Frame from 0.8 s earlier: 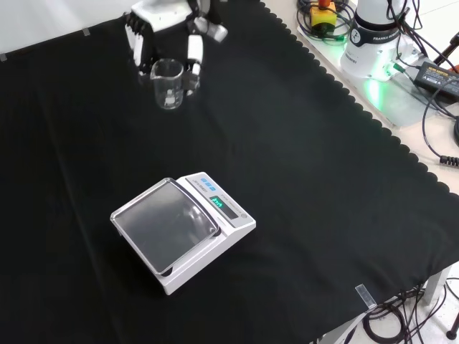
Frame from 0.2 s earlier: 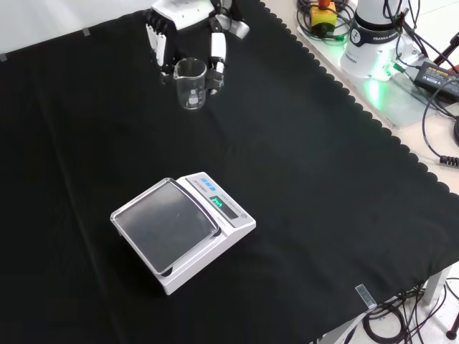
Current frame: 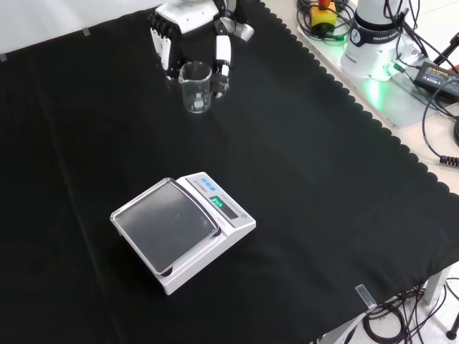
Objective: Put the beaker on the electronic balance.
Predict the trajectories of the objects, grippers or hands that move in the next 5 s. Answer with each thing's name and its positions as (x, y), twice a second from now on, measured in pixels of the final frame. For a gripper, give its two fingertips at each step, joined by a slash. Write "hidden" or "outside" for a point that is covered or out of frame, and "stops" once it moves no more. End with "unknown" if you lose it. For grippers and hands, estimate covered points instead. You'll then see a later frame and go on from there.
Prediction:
clear glass beaker: (196, 87) (204, 123) (200, 159) (191, 190) (173, 206) (159, 210) (156, 213) (156, 214) (150, 213) (146, 213) (145, 213)
black and white robot gripper: (171, 83)/(218, 92) (181, 120)/(224, 127) (177, 159)/(221, 164) (168, 192)/(211, 195) (151, 208)/(193, 211) (137, 212)/(177, 215) (135, 216)/(175, 219) (134, 217)/(174, 219) (124, 217)/(170, 217) (101, 212)/(167, 208) (79, 183)/(158, 175)

